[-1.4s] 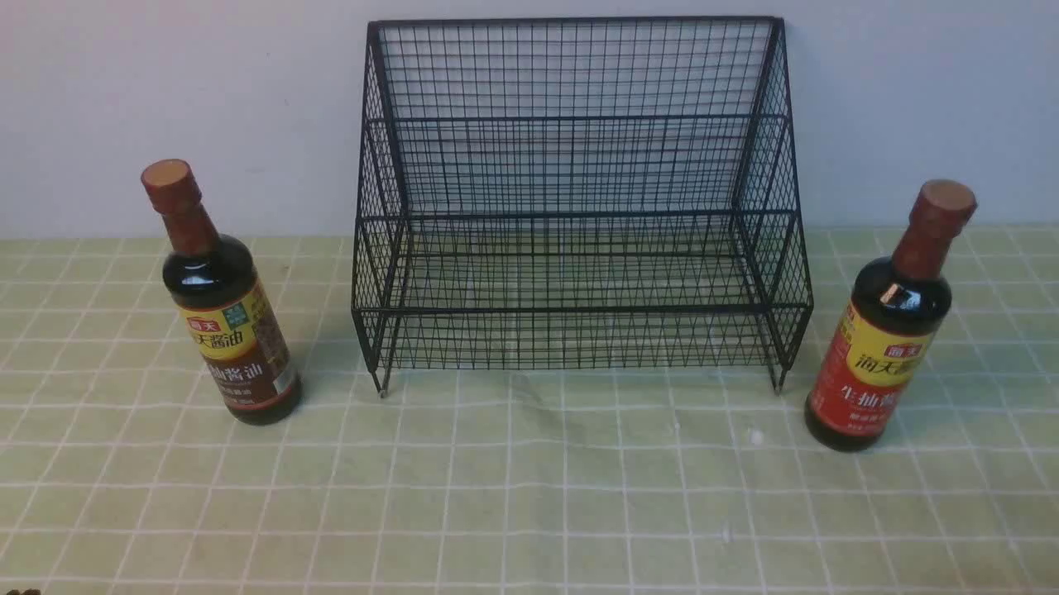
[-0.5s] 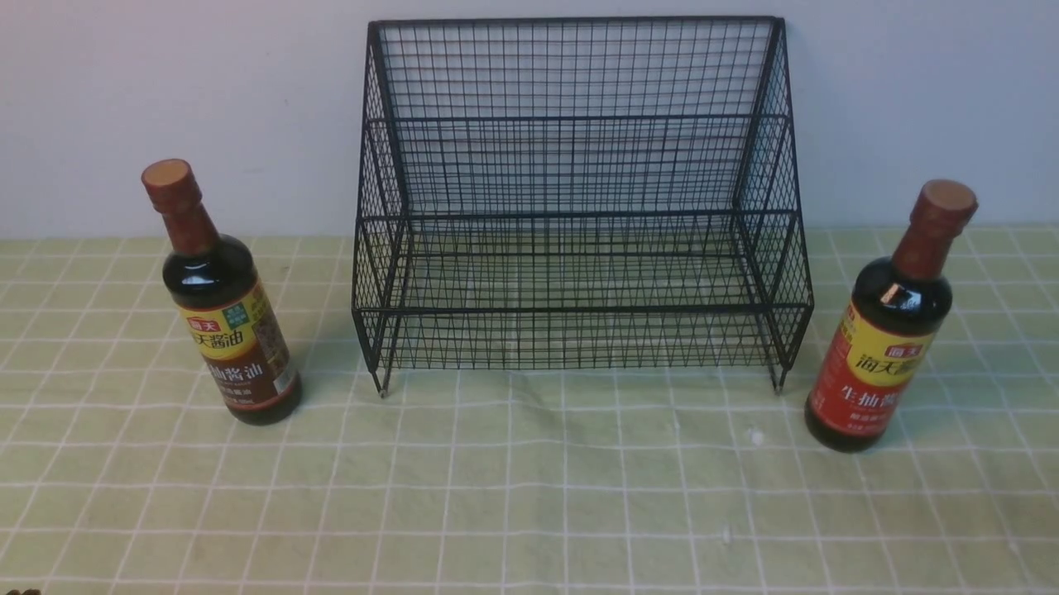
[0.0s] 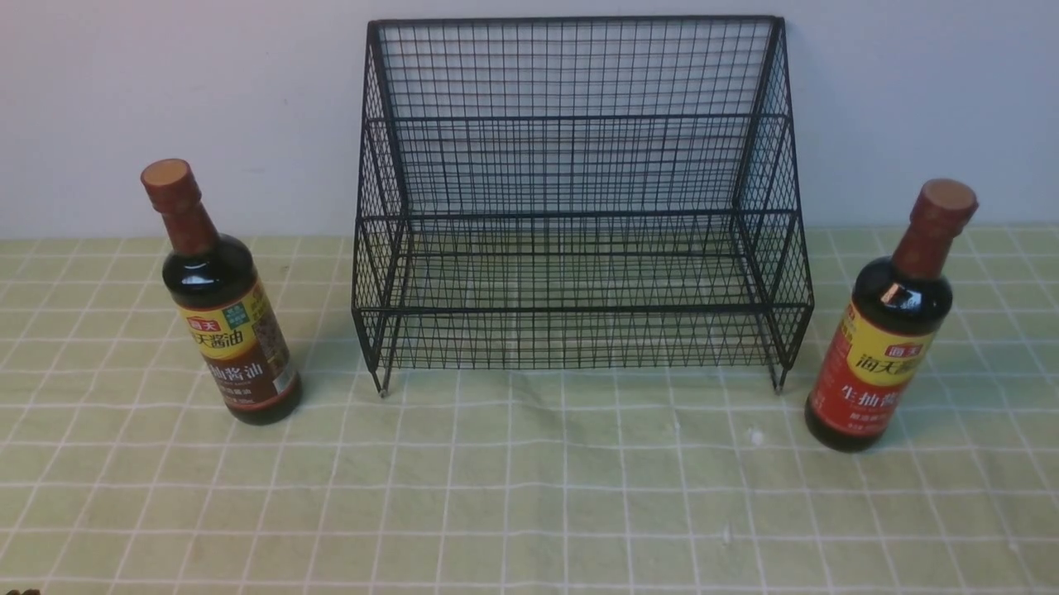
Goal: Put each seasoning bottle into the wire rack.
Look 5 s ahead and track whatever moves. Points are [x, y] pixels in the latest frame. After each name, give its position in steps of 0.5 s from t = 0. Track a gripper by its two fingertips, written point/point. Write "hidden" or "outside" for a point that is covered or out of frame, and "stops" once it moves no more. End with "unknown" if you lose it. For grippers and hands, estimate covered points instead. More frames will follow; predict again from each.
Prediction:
soy sauce bottle with red label: [887, 324] [887, 324] [887, 324] [887, 324] [884, 326] [923, 187] [857, 30] [783, 142] [758, 203] [761, 223] [763, 234]
robot's right gripper: outside outside [932, 171]/[1019, 158] [846, 223]/[925, 205] [868, 246]/[903, 238] [914, 99]/[953, 86] outside [754, 14]/[786, 1] [724, 112]/[751, 101] [737, 163]/[766, 149] [738, 171]/[779, 158]

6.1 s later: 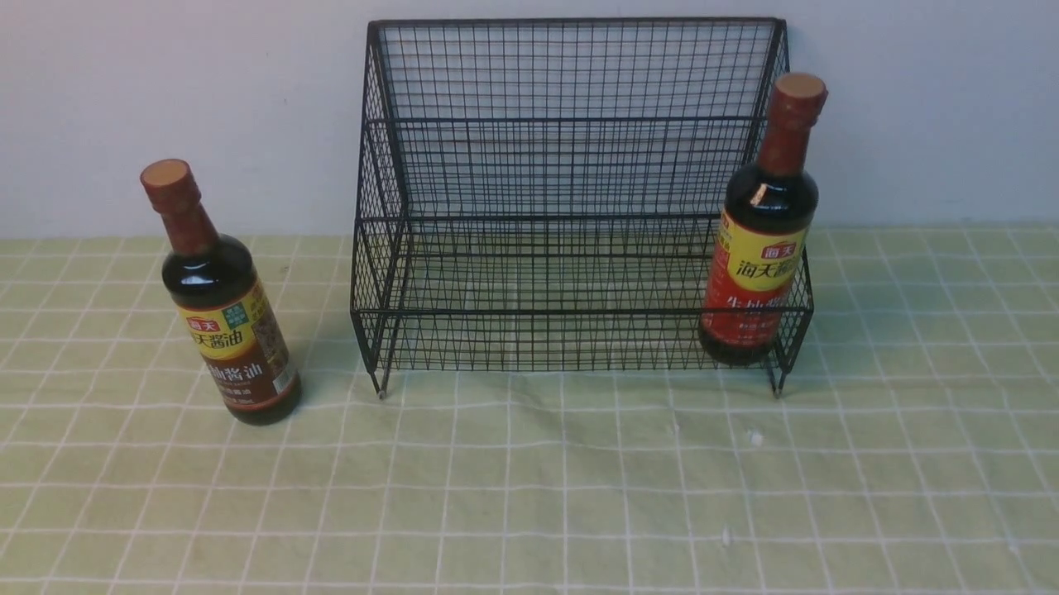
soy sauce bottle with brown label: [223, 304] [223, 304] [223, 304] [223, 304] [223, 299] [222, 273] [245, 105] [353, 36] [470, 125] [486, 178] [485, 180]
robot's left gripper: outside outside outside/[17, 232] [118, 205]/[207, 213] [161, 187]/[236, 188] [205, 170]/[240, 174] outside outside outside [498, 33]/[538, 46] outside

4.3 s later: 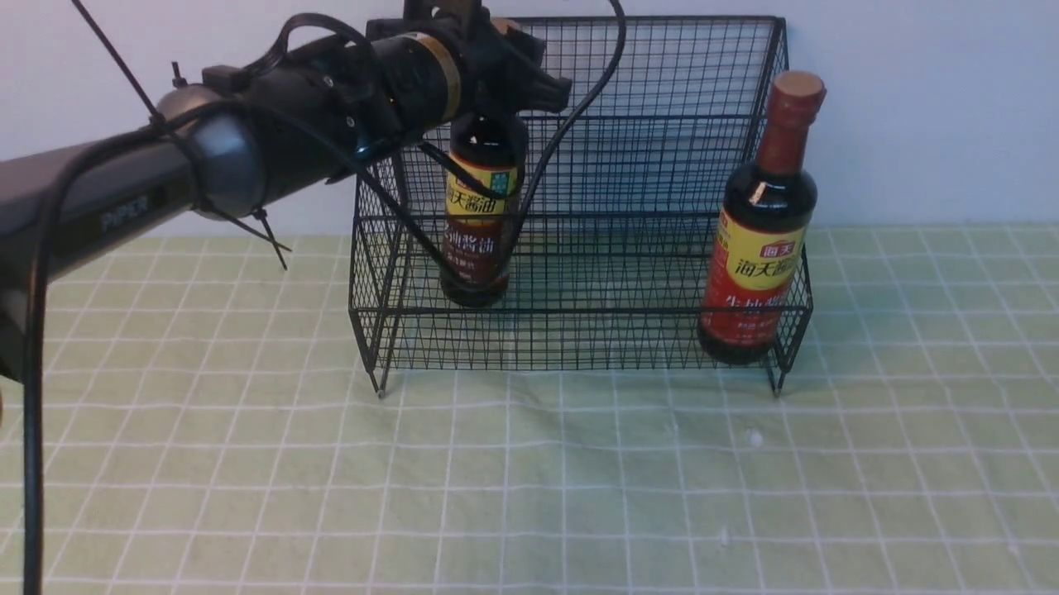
robot's left gripper: [506, 43]/[537, 53] [477, 15]/[527, 25] outside [241, 59]/[241, 59] [87, 121]/[87, 121] outside outside outside stops

